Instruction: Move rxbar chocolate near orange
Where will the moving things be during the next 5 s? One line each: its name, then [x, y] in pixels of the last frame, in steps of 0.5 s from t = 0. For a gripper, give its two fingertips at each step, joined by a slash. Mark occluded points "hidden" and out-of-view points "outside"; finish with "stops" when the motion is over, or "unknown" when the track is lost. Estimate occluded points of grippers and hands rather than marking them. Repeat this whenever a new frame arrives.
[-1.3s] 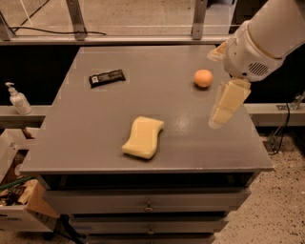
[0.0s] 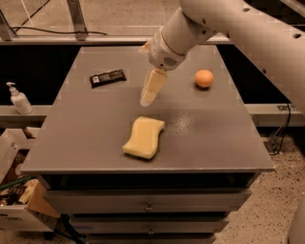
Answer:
robot gripper with yellow fingers: [144, 103]/[141, 51] [130, 98]/[128, 48] [118, 91]/[118, 46] [114, 91]/[115, 46] [111, 91]/[112, 46] [109, 91]/[111, 47] [110, 92]/[113, 51] [111, 92]/[114, 57] [111, 89]/[113, 67] [112, 83]/[114, 72] [116, 77]/[117, 71]

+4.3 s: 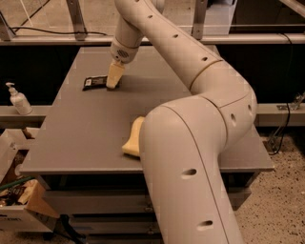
black chocolate rxbar: [102, 82] [106, 75] [112, 74] [122, 76] [135, 84] [149, 92] [161, 105] [167, 116] [168, 120] [166, 123] [165, 124]
robot gripper with yellow fingers: [111, 87]/[113, 73] [115, 78]/[116, 71] [122, 77]/[122, 71] [132, 80]/[133, 73] [146, 90]/[147, 82] [160, 99]/[161, 91] [173, 114]/[173, 104] [179, 126]/[180, 116] [181, 131]/[182, 122] [177, 135]/[179, 125] [173, 139]/[180, 120]

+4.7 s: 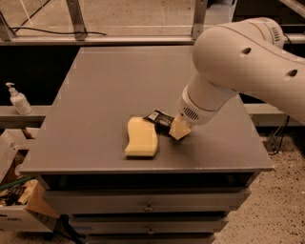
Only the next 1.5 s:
robot gripper with yellow fingers: [175, 137]/[178, 127] [172, 140]/[180, 117] [168, 144]/[182, 108] [165, 146]/[183, 102]

